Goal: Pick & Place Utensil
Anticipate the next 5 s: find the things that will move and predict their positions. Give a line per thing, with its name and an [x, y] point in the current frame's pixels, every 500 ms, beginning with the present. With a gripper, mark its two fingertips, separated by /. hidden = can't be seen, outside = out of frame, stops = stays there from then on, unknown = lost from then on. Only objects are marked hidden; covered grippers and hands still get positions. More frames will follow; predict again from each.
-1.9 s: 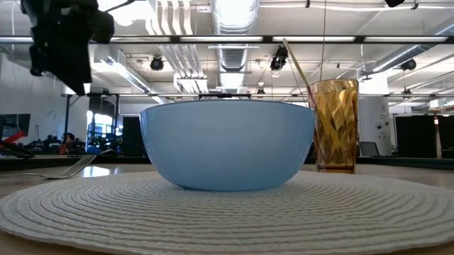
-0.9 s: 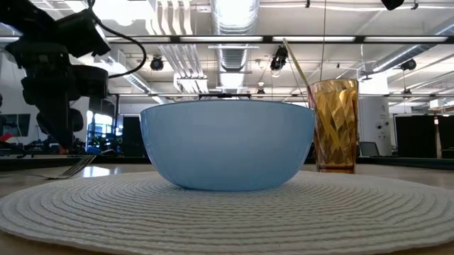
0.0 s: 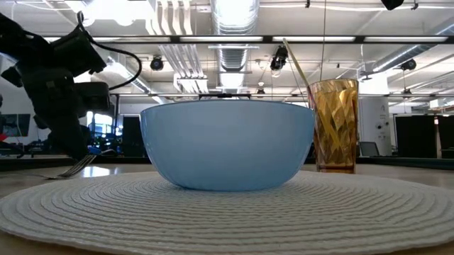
silver fork: [54, 172] [54, 172] [54, 172] [54, 171] [55, 161] [58, 145] [117, 92] [174, 38] [194, 11] [204, 6] [219, 1]
robot's left gripper: [90, 150]/[85, 136] [93, 150]/[85, 136] [95, 158]/[87, 144] [89, 159]/[85, 153] [87, 155]/[87, 154] [114, 125]/[114, 125] [163, 62]/[163, 62] [192, 12]/[192, 12] outside outside outside
robot's right gripper: outside outside outside outside outside outside outside outside outside/[330, 2] outside outside

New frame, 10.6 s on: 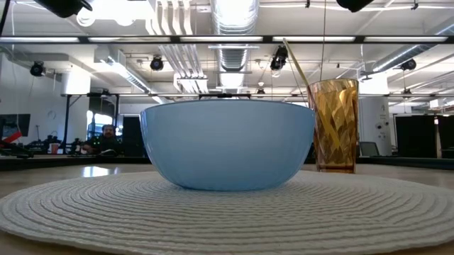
silver fork: hidden hidden hidden hidden hidden hidden [226, 8] [224, 32] [217, 54] [220, 67] [219, 62]
robot's left gripper: outside outside outside outside [167, 6]/outside [158, 24]/[153, 9] [155, 27]/[149, 12] [155, 28]/[149, 13] [153, 29]/[147, 13] stops
robot's right gripper: outside outside outside outside outside outside outside outside [232, 16]/[232, 16] [230, 38]/[230, 38] [227, 48]/[227, 48]

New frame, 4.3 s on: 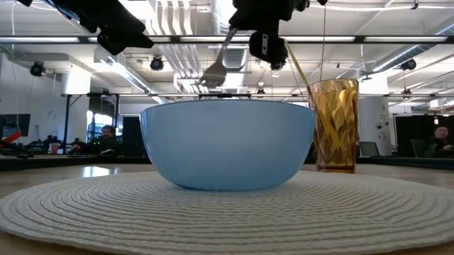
silver fork: [221, 57] [219, 84] [219, 30] [250, 44] [280, 58] [294, 88] [290, 110] [282, 117] [278, 123] [279, 125] [281, 127]
robot's right gripper: [232, 24]/[232, 24] [227, 50]/[227, 50] [238, 1]/[238, 1] outside [308, 15]/[308, 15] [318, 57]/[318, 57] [318, 73]/[318, 73] [305, 88]/[305, 88] [303, 90]/[303, 91] [304, 95]/[305, 95] [310, 101]/[311, 103]

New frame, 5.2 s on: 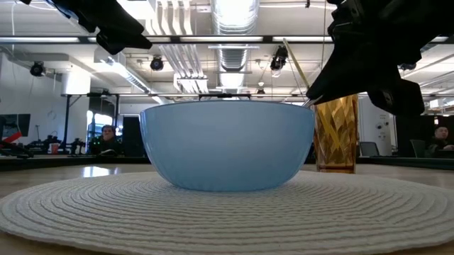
robot's left gripper: [151, 31]/[144, 15] [151, 30]/[144, 14] [151, 29]/[143, 13] [151, 29]/[143, 13] [151, 27]/[144, 10] [157, 2]/outside outside outside outside [108, 14]/[108, 14] [103, 36]/[103, 36]
robot's right gripper: [309, 101]/[310, 102] [316, 110]/[317, 112] [319, 113]/[325, 121] [313, 102]/[326, 118] [315, 42]/[326, 69] outside/[325, 9] outside outside outside outside [334, 12]/[334, 12]

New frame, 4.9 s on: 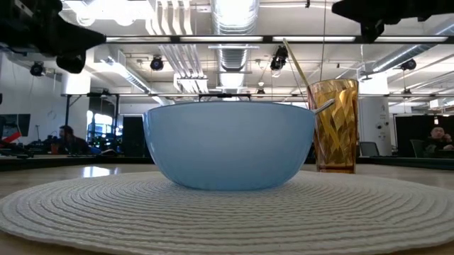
robot's left gripper: [103, 30]/[103, 30] [102, 42]/[102, 42] [100, 54]/[100, 54] [96, 55]/[96, 55] [97, 44]/[97, 44] stops
robot's right gripper: [332, 7]/[332, 7] [349, 16]/[349, 16] [357, 30]/[357, 30] [365, 26]/[365, 26] [371, 34]/[371, 34] [371, 42]/[371, 42] stops

